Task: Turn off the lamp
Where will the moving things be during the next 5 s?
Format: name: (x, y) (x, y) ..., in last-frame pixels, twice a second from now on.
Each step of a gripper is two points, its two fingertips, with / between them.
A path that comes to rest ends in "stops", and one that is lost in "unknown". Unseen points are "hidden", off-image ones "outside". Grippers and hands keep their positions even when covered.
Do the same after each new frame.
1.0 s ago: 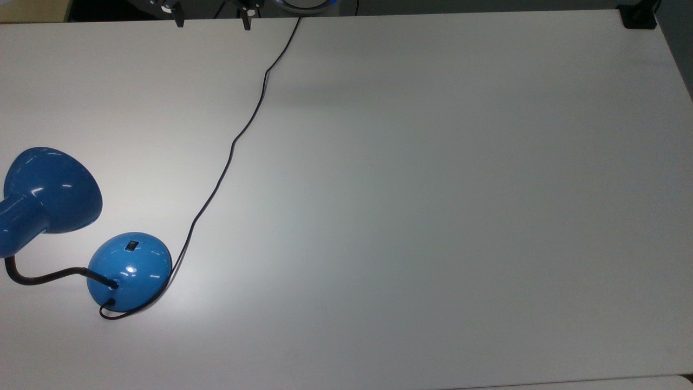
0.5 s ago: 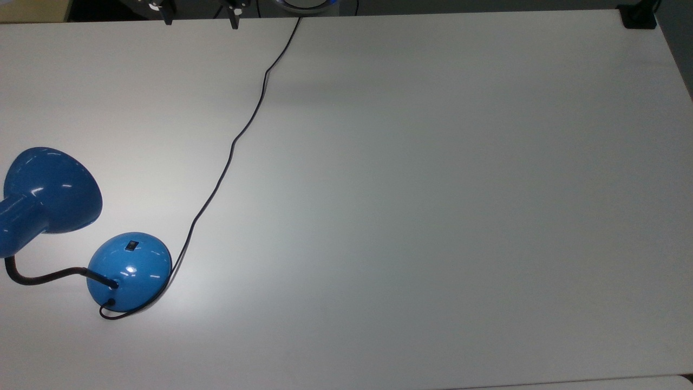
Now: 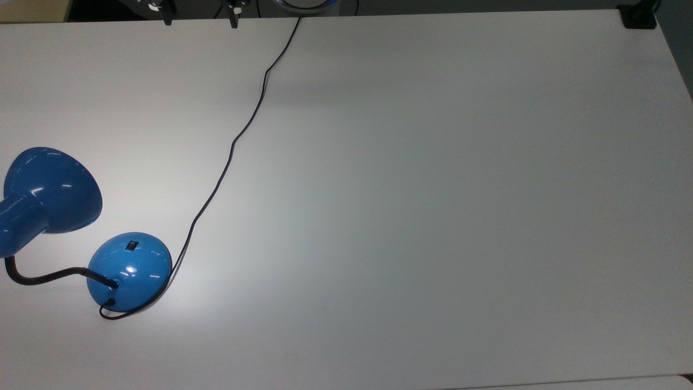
gripper: (176, 23)/(235, 27) (172, 76)/(185, 77) (150, 153)/(151, 153) (126, 198)/(126, 198) (123, 217)/(123, 217) (123, 236)/(124, 236) (130, 249)/(130, 249) (128, 252)/(129, 252) (125, 255)/(125, 255) (137, 245)/(137, 245) (145, 235)/(145, 235)

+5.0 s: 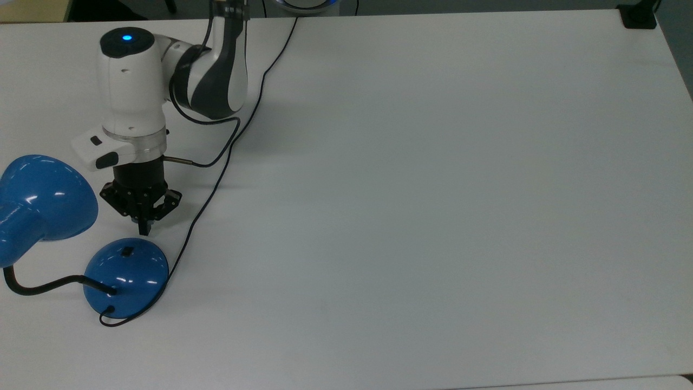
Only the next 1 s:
gripper: (144, 236)/(145, 236) (194, 192)/(194, 192) (225, 65)/(256, 67)

